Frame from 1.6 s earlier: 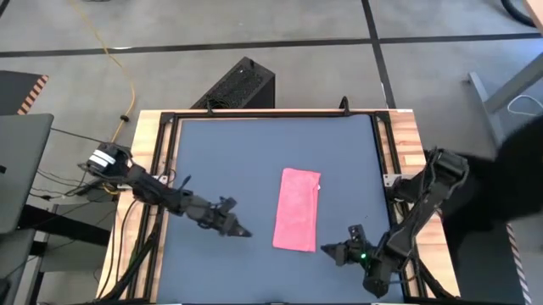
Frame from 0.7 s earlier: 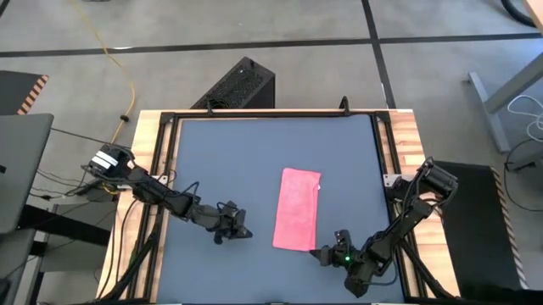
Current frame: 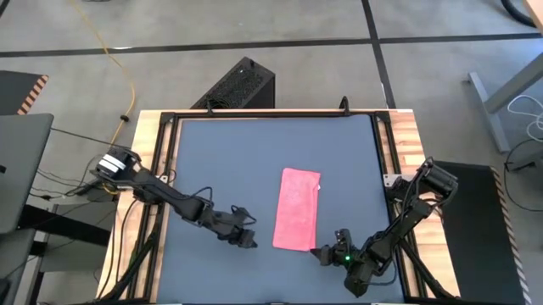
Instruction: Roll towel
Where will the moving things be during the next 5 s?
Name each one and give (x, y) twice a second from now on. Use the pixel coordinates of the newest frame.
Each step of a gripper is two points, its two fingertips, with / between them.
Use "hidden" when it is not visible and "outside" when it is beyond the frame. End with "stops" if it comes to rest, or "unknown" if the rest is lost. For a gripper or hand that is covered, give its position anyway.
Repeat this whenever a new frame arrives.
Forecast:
robot's left gripper: (255, 245)/(257, 246) (269, 249)/(273, 249) (261, 250)/(266, 251) (243, 256)/(245, 257) (256, 244)/(258, 244) (255, 241)/(259, 242) (258, 243)/(263, 244) (259, 244)/(264, 244) (259, 245)/(263, 245) (265, 248)/(270, 247) (255, 250)/(260, 250)

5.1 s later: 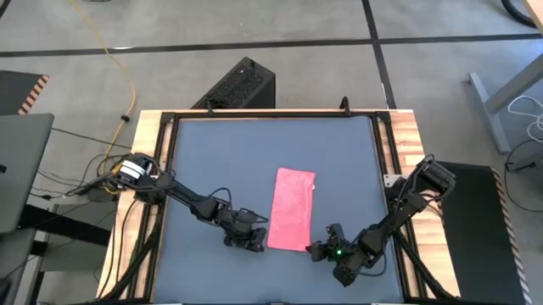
robot's left gripper: (251, 250)/(256, 251) (265, 234)/(268, 234) (246, 229)/(250, 230) (253, 239)/(257, 241) (258, 239)/(263, 239) (259, 238)/(264, 238) (259, 238)/(264, 238) (260, 238)/(264, 238) stops
robot's right gripper: (305, 248)/(312, 247) (307, 250)/(314, 249) (307, 249)/(314, 249) (306, 250)/(313, 250) (309, 248)/(316, 248) (303, 243)/(310, 243) (302, 245)/(310, 244) (297, 251)/(304, 251) (295, 247)/(302, 247) (294, 243)/(299, 243) (295, 243)/(298, 243)

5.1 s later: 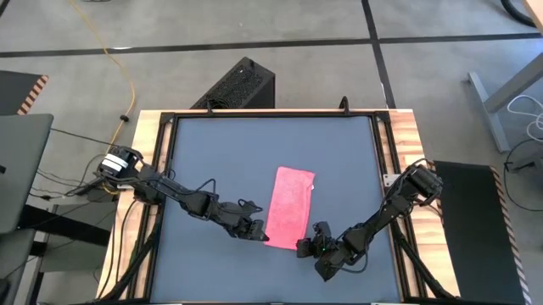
robot's left gripper: (265, 239)/(269, 240) (252, 241)/(257, 242) (254, 239)/(259, 238) (266, 245)/(271, 244) (258, 234)/(263, 234) (258, 235)/(263, 235) (261, 237)/(266, 237) (269, 244)/(274, 245) (267, 239)/(273, 241) stops

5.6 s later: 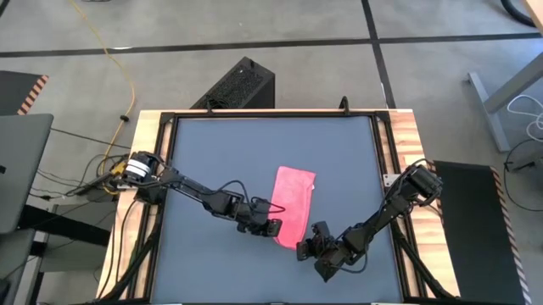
robot's right gripper: (297, 245)/(297, 245) (297, 246)/(298, 246) (297, 246)/(298, 246) (296, 246)/(300, 245) (299, 238)/(306, 236) (298, 241)/(304, 240) (291, 250)/(297, 249) (295, 254)/(301, 253) (298, 251)/(304, 250) (293, 242)/(299, 242) (292, 246)/(297, 246)

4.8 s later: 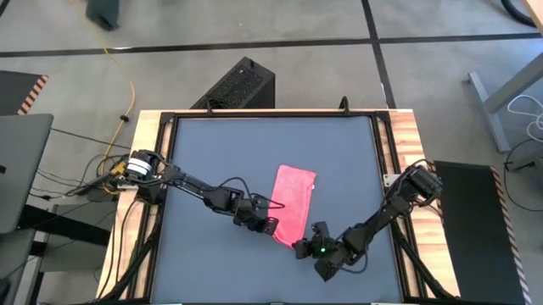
pink towel: (292, 207) (292, 209) (293, 211) (293, 214) stops
robot's left gripper: (270, 230)/(270, 230) (273, 231)/(273, 231) (270, 241)/(270, 241) (269, 240)/(269, 240) (268, 239)/(269, 239) (273, 241)/(273, 241) (265, 237)/(265, 237) (262, 256)/(262, 256) (264, 261)/(258, 268) (273, 247)/(267, 254) (272, 250)/(267, 256)
robot's right gripper: (291, 244)/(297, 243) (294, 246)/(294, 246) (297, 252)/(297, 252) (297, 250)/(297, 250) (302, 257)/(303, 257) stops

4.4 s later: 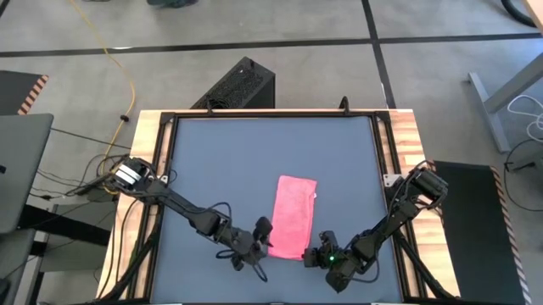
robot's right gripper: (302, 257)/(302, 257) (301, 256)/(302, 256) (301, 256)/(302, 256) (300, 256)/(301, 256) (300, 256)/(301, 256) (302, 255)/(303, 255) (299, 251)/(307, 251) (304, 256)/(306, 246) (311, 248)/(311, 242) (322, 253)/(323, 247) (308, 265)/(308, 258)

